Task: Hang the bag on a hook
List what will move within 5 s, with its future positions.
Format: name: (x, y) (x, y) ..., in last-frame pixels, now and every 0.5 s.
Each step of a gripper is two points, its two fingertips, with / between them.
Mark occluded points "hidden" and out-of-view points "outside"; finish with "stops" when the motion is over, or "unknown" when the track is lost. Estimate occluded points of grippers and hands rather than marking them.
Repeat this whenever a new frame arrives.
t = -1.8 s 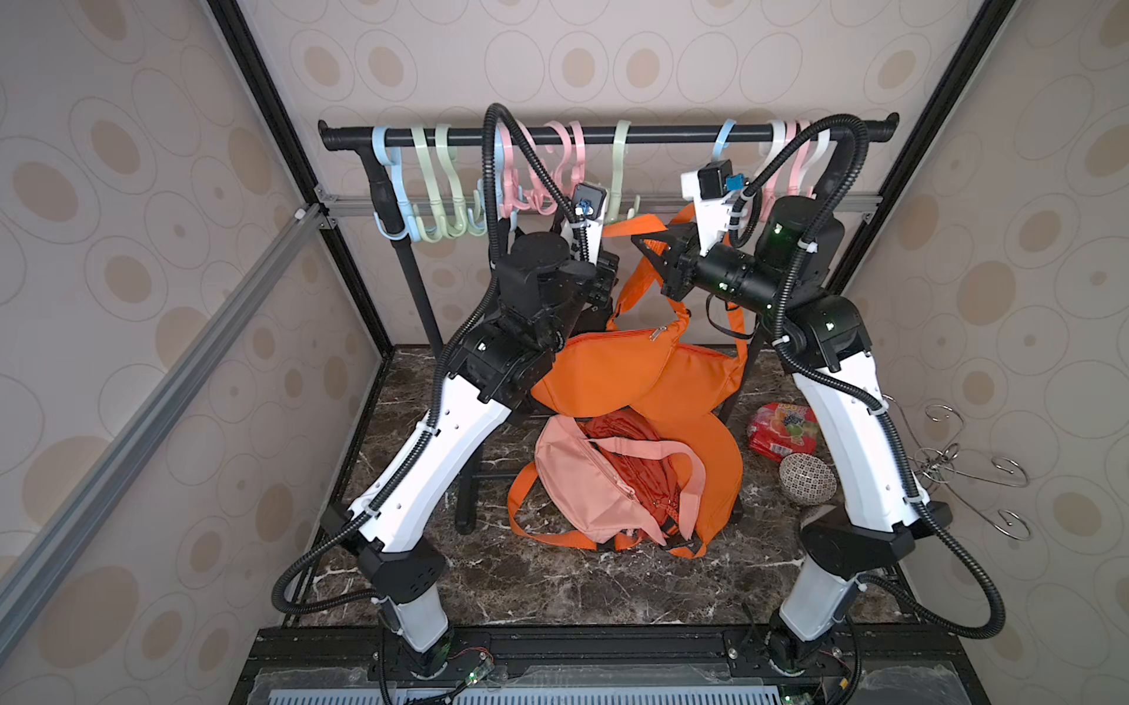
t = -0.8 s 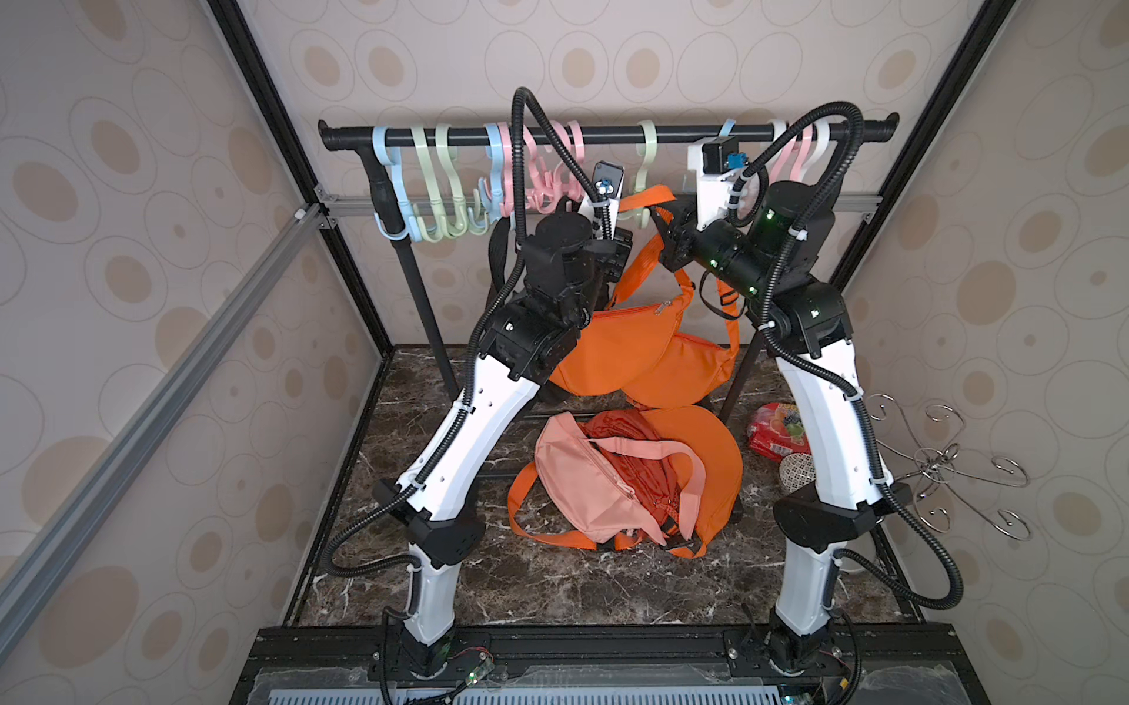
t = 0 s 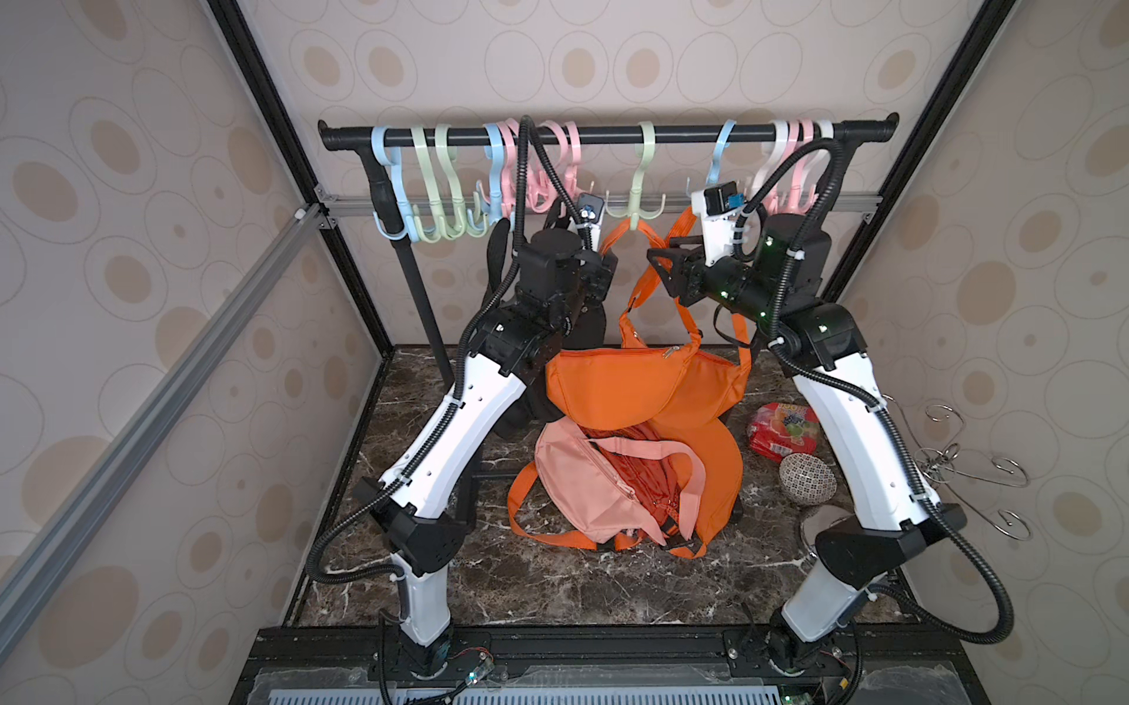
pink shoulder bag: (595, 483) (595, 483) (595, 483) (598, 484) (615, 489) (631, 493) (647, 492) (653, 492) (654, 493) (588, 460) (513, 427)
robot's left gripper: (567, 244)/(604, 253) (532, 345)/(578, 359) (534, 457)/(572, 470) (528, 458)/(566, 469) (563, 449)/(603, 475) (597, 421)/(639, 459) (637, 404)/(679, 443) (644, 408)/(670, 427) (634, 403)/(634, 403) (570, 351)/(570, 351) (462, 277)/(463, 277)
robot's right gripper: (647, 252)/(666, 243) (657, 372)/(696, 346) (689, 479)/(722, 477) (692, 484)/(695, 484) (672, 447)/(672, 447) (684, 387)/(685, 387) (685, 374)/(686, 374) (695, 368)/(695, 368) (696, 366)/(696, 365) (641, 322)/(641, 322) (530, 280)/(531, 280)

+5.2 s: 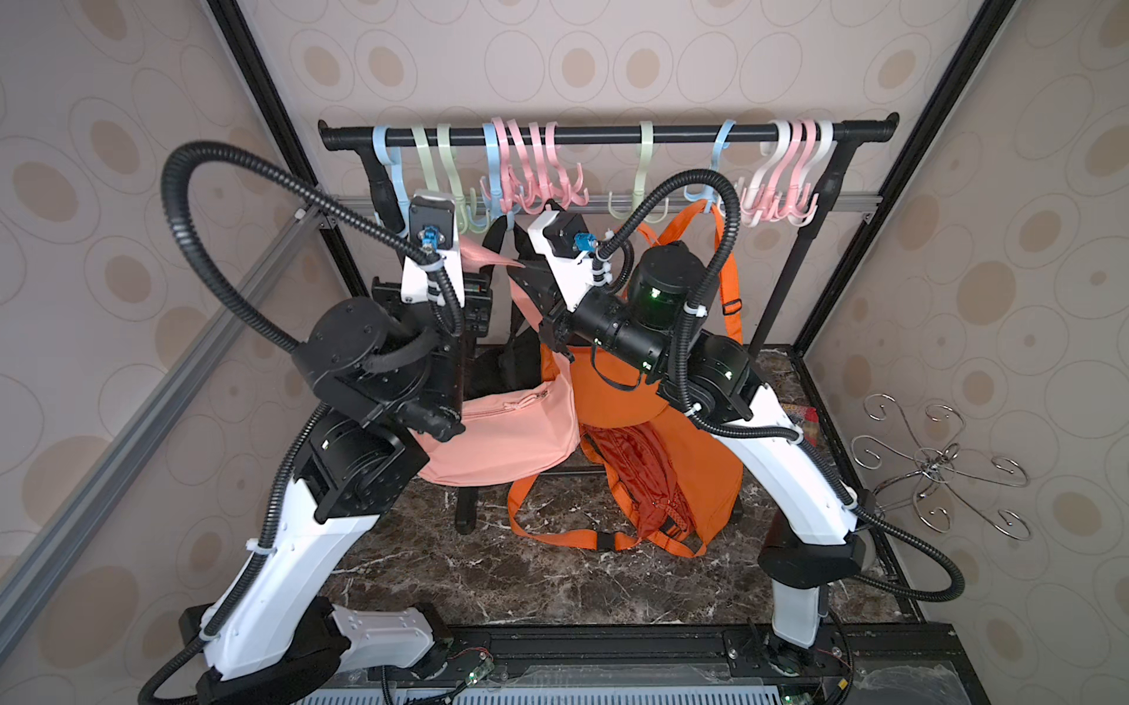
pink shoulder bag: (496, 428) (475, 408) (440, 390) (439, 383) (451, 386) (464, 390) (474, 395) (469, 405) (463, 415) (468, 396) (474, 383)
robot's left gripper: (443, 240)/(443, 240) (420, 186)/(420, 186) (358, 166)/(358, 166) (385, 162)/(385, 162) (398, 156)/(399, 156) (428, 168)/(428, 168) (439, 192)/(449, 194) (405, 220)/(462, 228) (383, 244)/(447, 251) (390, 219)/(454, 225) (407, 183)/(457, 188)
robot's right gripper: (511, 266)/(511, 266) (519, 332)/(547, 302) (597, 402)/(622, 377) (592, 417)/(617, 395) (589, 418)/(615, 398) (585, 420)/(611, 400) (592, 425)/(618, 406) (601, 425)/(627, 407) stops

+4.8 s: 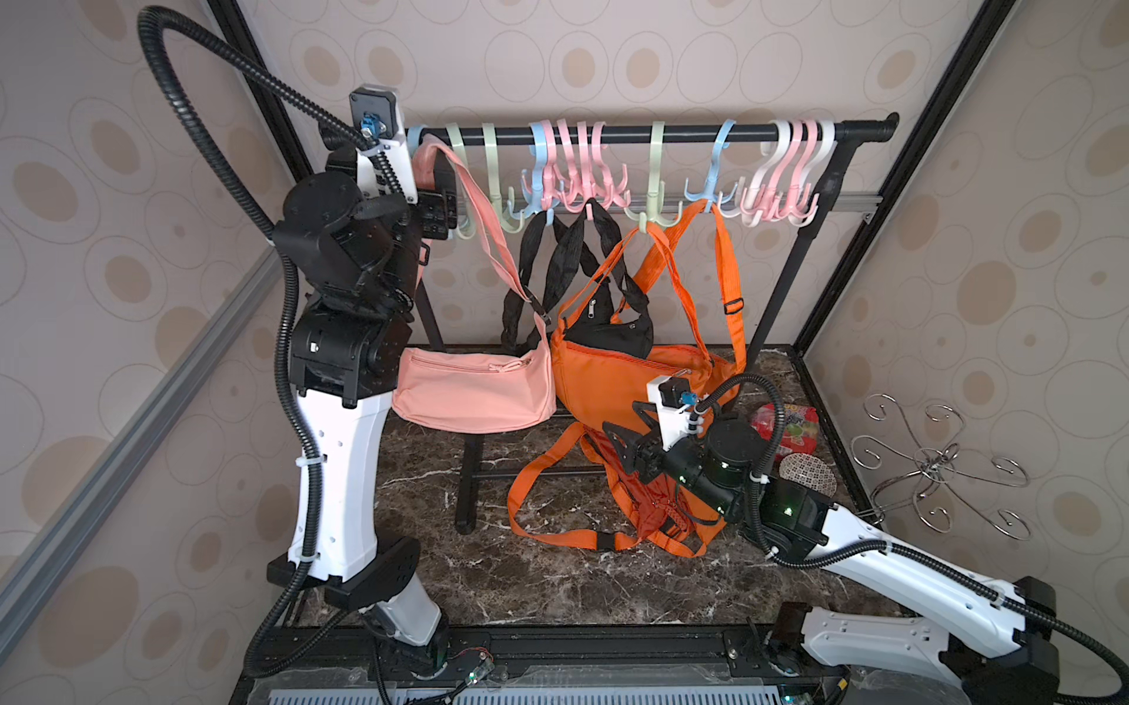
pink shoulder bag: (473, 379) (475, 389) (478, 398) (483, 424) (474, 444) (471, 448) (492, 437) (492, 422) (493, 386) (498, 379) (495, 389)
robot's left gripper: (375, 152)/(439, 155) (420, 198)/(471, 205) (409, 225)/(472, 232) (405, 247)/(472, 254) (368, 258)/(445, 260) (389, 254)/(461, 259) (388, 255)/(461, 260) (430, 266)/(455, 269) (460, 227)/(460, 227) (481, 207)/(481, 207) (465, 214)/(465, 214)
robot's right gripper: (605, 422)/(632, 405) (606, 423)/(632, 405) (611, 421)/(637, 403) (609, 422)/(634, 404) (604, 424)/(629, 406) (518, 343)/(554, 306) (488, 294)/(488, 293) (503, 243)/(503, 242) (516, 210)/(516, 210) (529, 208)/(529, 208) (507, 257)/(507, 257)

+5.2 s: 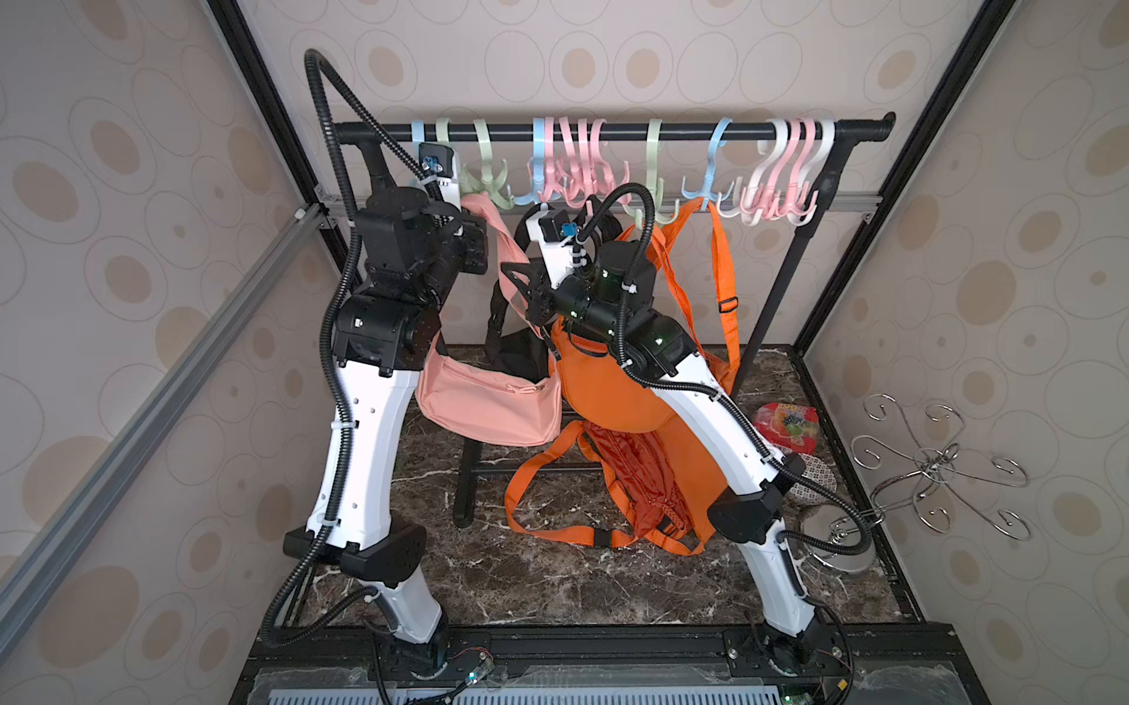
dark red-orange waist bag: (640, 481) (640, 481) (640, 481) (640, 481) (640, 481) (640, 481) (640, 481) (640, 481) (636, 482) (624, 487) (622, 501)
robot's left gripper: (462, 217)/(462, 217) (432, 255)/(456, 257) (409, 277)/(457, 278) (401, 306)/(457, 307) (499, 415)/(547, 429) (482, 474)/(529, 475) (458, 460)/(504, 452) (422, 453)/(472, 441) (440, 438)/(493, 439) (493, 407)/(541, 427) (567, 399)/(610, 437)
robot's right gripper: (501, 266)/(502, 266) (504, 277)/(504, 277) (505, 286)/(513, 279) (517, 314)/(546, 289) (627, 425)/(659, 408) (570, 539)/(594, 512) (516, 559)/(535, 532) (522, 540)/(522, 540) (535, 504)/(535, 504) (600, 438)/(600, 438) (610, 429)/(610, 429)

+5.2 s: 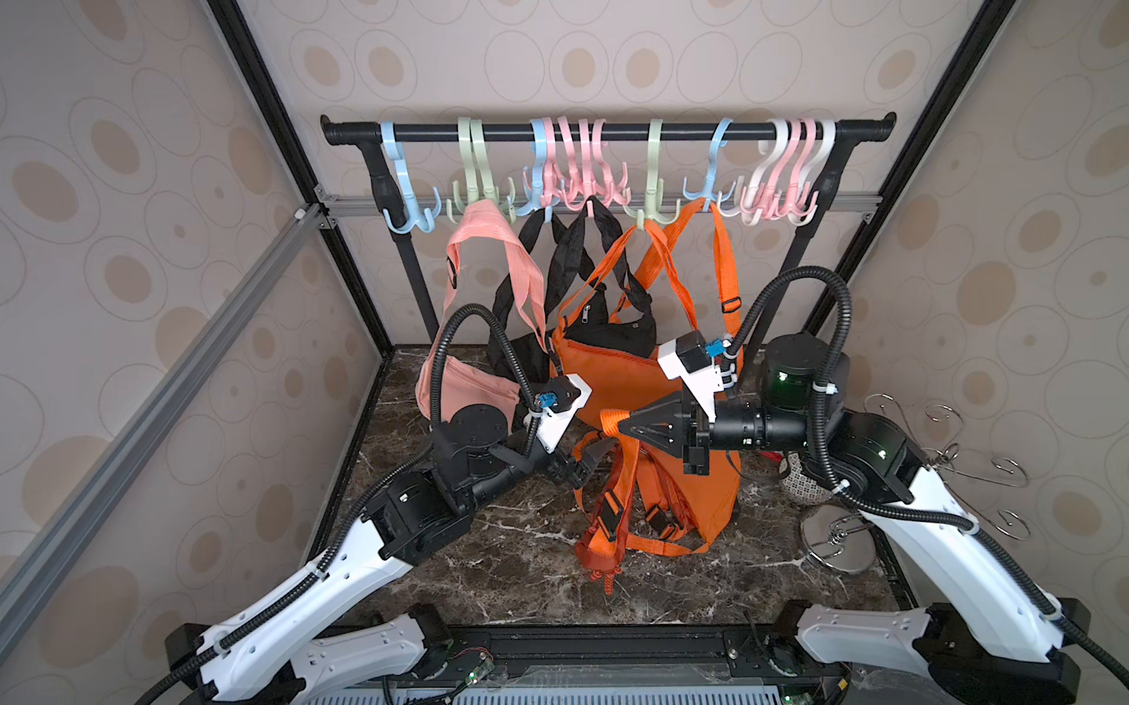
dark red-orange waist bag: (621, 506) (626, 513) (616, 492) (628, 484) (637, 480) (655, 458) (687, 410) (743, 378) (754, 381) (712, 378) (706, 384)
robot's left gripper: (575, 396)/(617, 435) (625, 401)/(634, 411) (651, 375)/(651, 375) (650, 374)/(650, 374) (649, 373)/(649, 373) (691, 313)/(691, 313) (713, 284)/(713, 285) (696, 284)/(736, 308) (638, 304)/(678, 326) (627, 318)/(666, 338) (611, 326)/(652, 346)
robot's right gripper: (620, 425)/(620, 424) (641, 422)/(641, 422) (657, 444)/(691, 402) (646, 425)/(687, 392) (691, 376)/(691, 376) (750, 292)/(750, 292) (765, 242)/(765, 242) (866, 162)/(866, 162) (792, 164)/(792, 164) (775, 187)/(776, 187) (787, 204)/(787, 204)

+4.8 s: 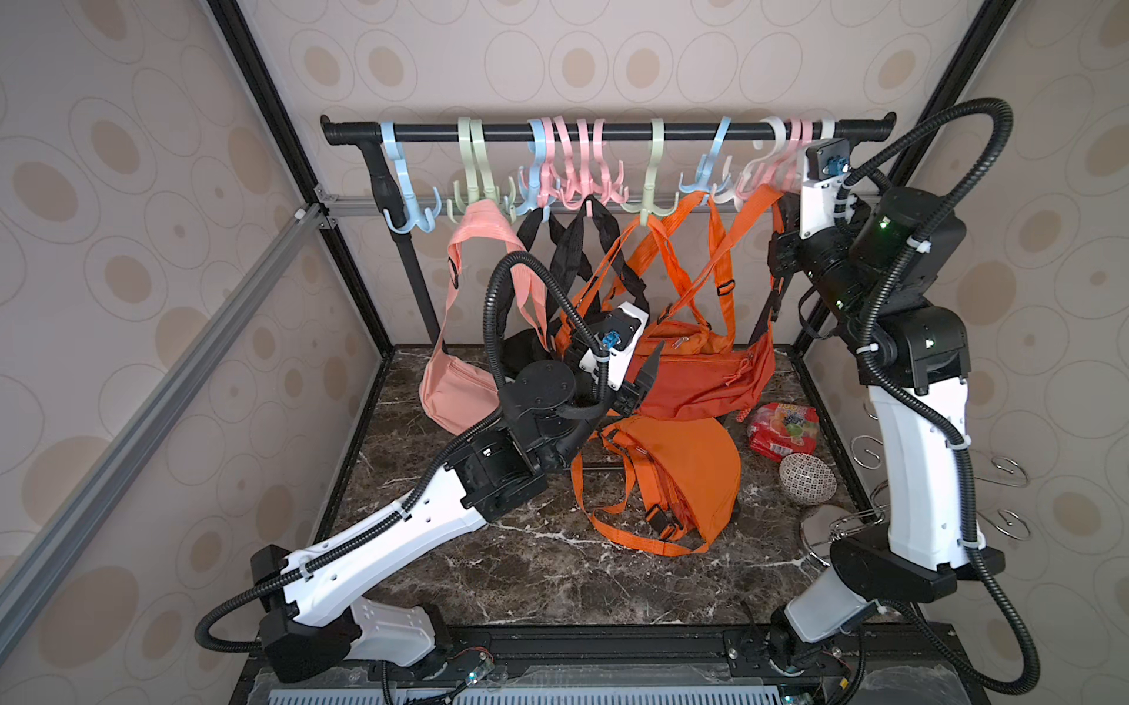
robot's left gripper: (621, 324)/(660, 344) (604, 328)/(648, 350) (597, 338)/(640, 359) (579, 345)/(618, 363) (566, 344)/(603, 359) (563, 349)/(599, 363) (539, 359)/(577, 373) (516, 386)/(552, 396) (503, 394)/(537, 403) (495, 398)/(528, 406) (506, 411)/(537, 420)
robot's right gripper: (780, 198)/(781, 198) (788, 218)/(807, 212) (785, 247)/(804, 240) (759, 211)/(763, 209) (789, 169)/(791, 168) (771, 185)/(806, 174) (771, 252)/(787, 246) (754, 204)/(764, 202) (762, 198)/(767, 197) (757, 229)/(762, 228) (748, 343)/(774, 332)

